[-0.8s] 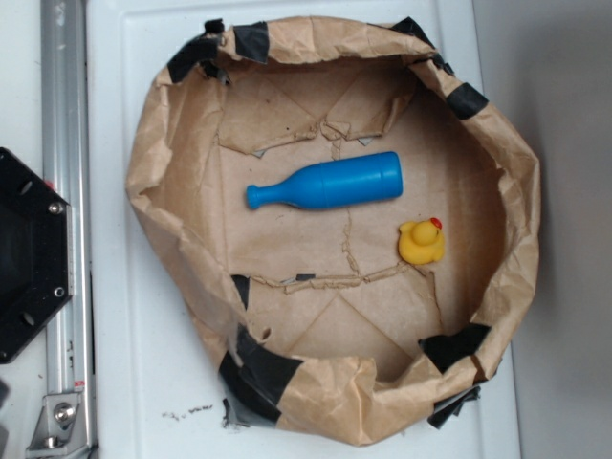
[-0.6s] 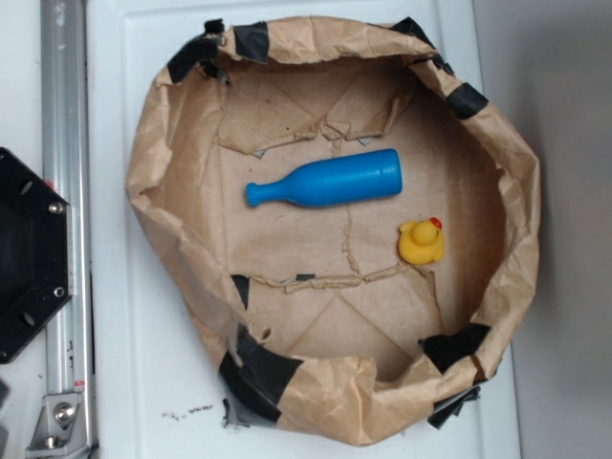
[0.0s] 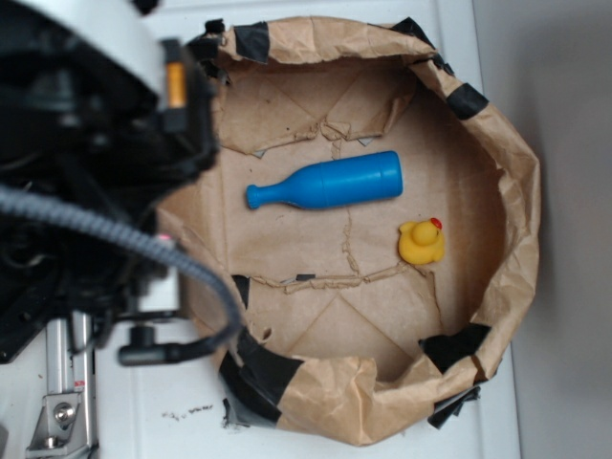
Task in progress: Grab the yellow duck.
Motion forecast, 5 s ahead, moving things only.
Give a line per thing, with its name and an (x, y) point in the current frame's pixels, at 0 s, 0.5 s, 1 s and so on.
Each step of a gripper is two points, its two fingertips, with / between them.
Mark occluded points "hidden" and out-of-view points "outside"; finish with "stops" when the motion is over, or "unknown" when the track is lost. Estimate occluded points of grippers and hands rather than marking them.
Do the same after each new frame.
yellow rubber duck: (421, 241) (421, 241) (421, 241) (421, 241) hidden hidden hidden (456, 262) hidden hidden hidden
black robot gripper: (143, 158)/(139, 244) (299, 154)/(284, 229) (382, 136)/(365, 206) (423, 140)/(409, 208) (429, 207)/(418, 275) (425, 241)/(415, 307) (420, 236)/(411, 300) (424, 209)/(416, 274) (445, 213)/(432, 277) (453, 224)/(441, 277) (448, 232)/(440, 271)

